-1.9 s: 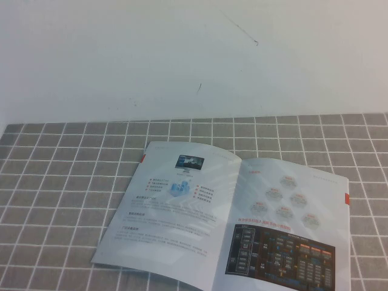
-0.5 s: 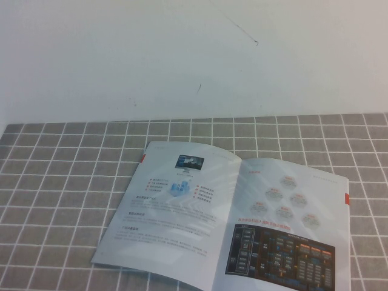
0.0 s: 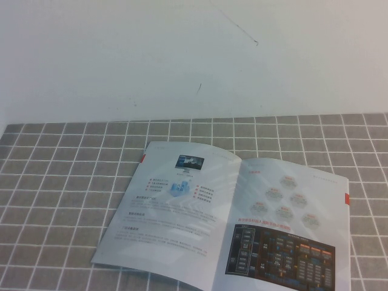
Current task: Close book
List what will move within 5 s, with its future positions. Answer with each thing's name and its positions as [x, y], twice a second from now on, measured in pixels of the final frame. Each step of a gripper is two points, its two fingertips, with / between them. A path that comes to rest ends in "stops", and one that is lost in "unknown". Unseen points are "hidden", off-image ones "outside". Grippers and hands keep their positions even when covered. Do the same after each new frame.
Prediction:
white printed book: [227, 217] [227, 217] [227, 217] [227, 217] [227, 217] [226, 217] [239, 217] [260, 217] [279, 223] [285, 227] [285, 227]
left gripper: outside outside outside [41, 193]/[41, 207] [100, 162]/[100, 173] [118, 174]/[117, 183] [147, 188]/[147, 197] [192, 193]/[193, 205] [207, 173]/[207, 187] [173, 142]/[176, 165] [103, 139]/[111, 187]
right gripper: outside outside outside outside [333, 230]/[340, 241] [330, 240]/[337, 249] [328, 246]/[334, 254] [327, 245]/[333, 254] [355, 232]/[358, 241] outside outside

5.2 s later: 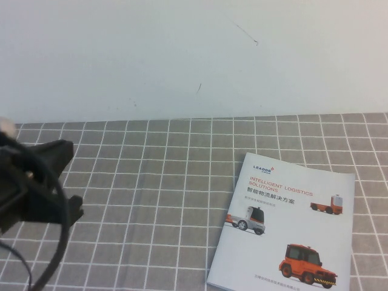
left gripper: [71, 145]/[81, 204] [50, 175]/[61, 254] [49, 174]/[61, 256] [56, 198]/[66, 276] outside outside outside outside outside outside outside

